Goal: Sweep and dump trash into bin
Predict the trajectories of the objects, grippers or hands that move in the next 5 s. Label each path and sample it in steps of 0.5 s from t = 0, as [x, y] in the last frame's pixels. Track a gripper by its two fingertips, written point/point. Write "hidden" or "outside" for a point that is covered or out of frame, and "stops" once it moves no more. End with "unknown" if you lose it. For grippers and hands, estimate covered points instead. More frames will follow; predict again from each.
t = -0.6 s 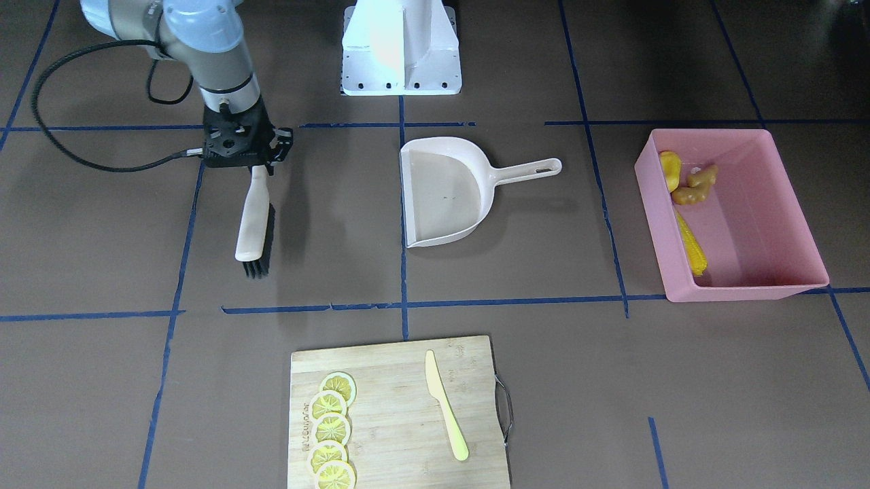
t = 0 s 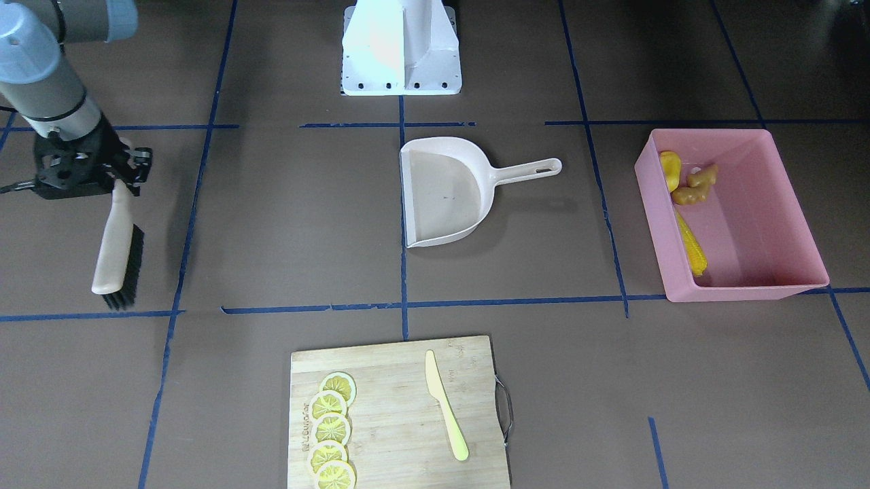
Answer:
white brush with black bristles: [118, 247] [88, 235] [58, 223] [46, 216] [52, 213] stops
robot's right gripper: [136, 194]/[119, 196] [57, 177]/[41, 178] [49, 172]/[33, 173] [66, 167]/[50, 168] [79, 164]/[41, 166] [36, 167]/outside outside outside stops

